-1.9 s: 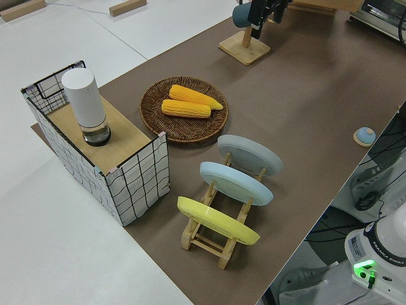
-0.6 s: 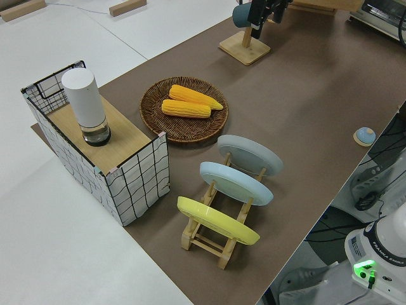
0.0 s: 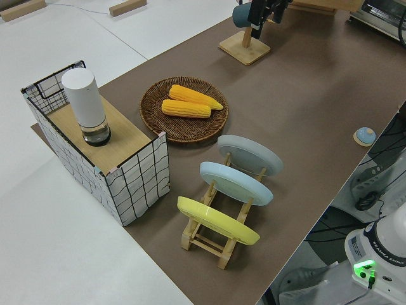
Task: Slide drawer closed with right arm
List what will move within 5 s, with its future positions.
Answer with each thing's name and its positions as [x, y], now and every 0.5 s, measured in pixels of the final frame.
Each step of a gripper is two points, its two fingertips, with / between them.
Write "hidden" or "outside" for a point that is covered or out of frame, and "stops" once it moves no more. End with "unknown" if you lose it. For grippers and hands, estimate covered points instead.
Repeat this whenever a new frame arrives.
right gripper: outside outside outside outside [347, 3]/[350, 3] [342, 6]/[345, 6] [337, 9]/[340, 10] [331, 7]/[334, 8] outside outside outside

